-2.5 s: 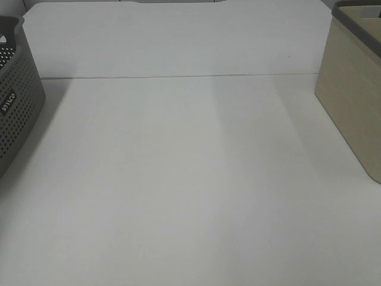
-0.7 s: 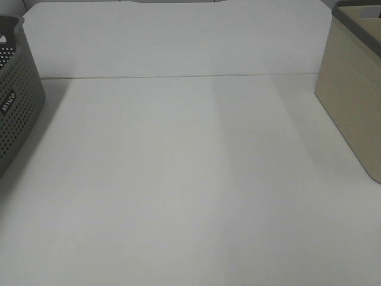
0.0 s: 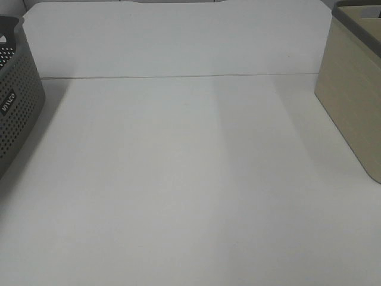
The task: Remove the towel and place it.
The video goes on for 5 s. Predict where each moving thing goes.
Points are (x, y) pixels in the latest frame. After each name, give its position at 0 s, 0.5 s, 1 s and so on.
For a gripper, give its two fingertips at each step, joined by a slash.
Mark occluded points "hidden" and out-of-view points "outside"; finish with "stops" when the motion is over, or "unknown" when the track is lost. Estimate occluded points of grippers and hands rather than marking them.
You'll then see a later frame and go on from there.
blue towel: hidden hidden hidden hidden hidden hidden (40, 38) (32, 42) (63, 39) (64, 41) (60, 42)
right gripper: outside outside outside outside outside outside outside (277, 96)/(307, 77) (219, 51)/(238, 34) (148, 49)/(168, 28) (83, 75)/(114, 46)

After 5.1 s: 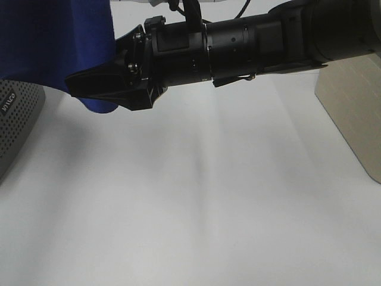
blue towel: (58, 42) (66, 45) (71, 43) (97, 41) (172, 60) (180, 57) (165, 45) (175, 40) (189, 36) (200, 34) (197, 35)
right gripper: (67, 85)/(100, 52) (107, 79)/(121, 64) (131, 76)/(133, 71) outside outside outside outside outside outside outside outside

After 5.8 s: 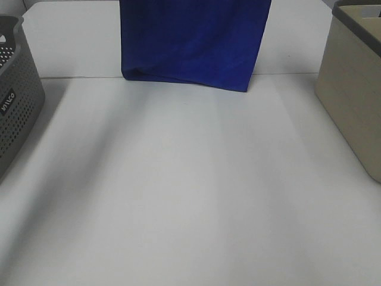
blue towel: (193, 38) (191, 41) (189, 45) (189, 54) (192, 110) (191, 154) (191, 194) (192, 207) (192, 209) (195, 208) (202, 206)
left gripper: outside outside outside (73, 18)/(78, 15) (40, 92)/(46, 87) (24, 184)/(31, 176) (10, 265)/(18, 253) outside outside outside outside
right gripper: outside outside (264, 7)/(261, 4) (294, 27)/(290, 23) (316, 114)/(310, 108) (337, 201)/(330, 193) (356, 278)/(349, 269) (365, 285)/(359, 285) (367, 285)/(361, 285) (367, 285)/(361, 285) outside

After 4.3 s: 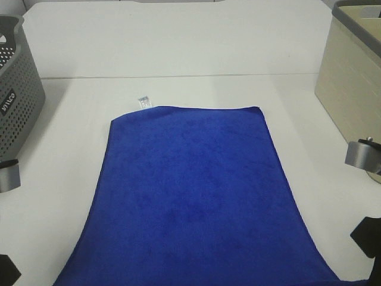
blue towel: (192, 209) (201, 206) stops
left gripper: outside outside outside outside outside outside outside (47, 85)/(72, 82) (79, 95)/(100, 92) (96, 111)/(115, 107) (101, 120)/(126, 113)
right gripper: (367, 285)/(361, 285) outside outside outside (337, 270)/(342, 270) (330, 156)/(339, 157) (285, 86)/(310, 98) (266, 58)/(297, 75) (264, 71)/(291, 85) (255, 91)/(281, 99) (251, 103)/(277, 108)

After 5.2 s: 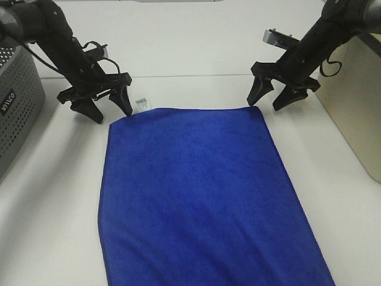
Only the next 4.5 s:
blue towel: (202, 207) (202, 207) (202, 207) (202, 207) (203, 206) (204, 199) (208, 189) stops
left gripper: (101, 123)/(130, 115) (107, 125)/(135, 116) (112, 123)/(140, 115) (124, 122)/(139, 118) (132, 121)/(136, 120) (131, 105)/(134, 103) (141, 77)/(144, 75) (162, 68)/(165, 64) (168, 71)/(171, 67) (170, 74)/(173, 70)
right gripper: (250, 105)/(276, 110) (249, 111)/(273, 117) (247, 109)/(270, 114) (246, 112)/(259, 114) (248, 115)/(251, 115) (251, 97)/(254, 97) (246, 63)/(249, 65) (239, 55)/(242, 59) (241, 63)/(244, 68) (244, 63)/(246, 69)

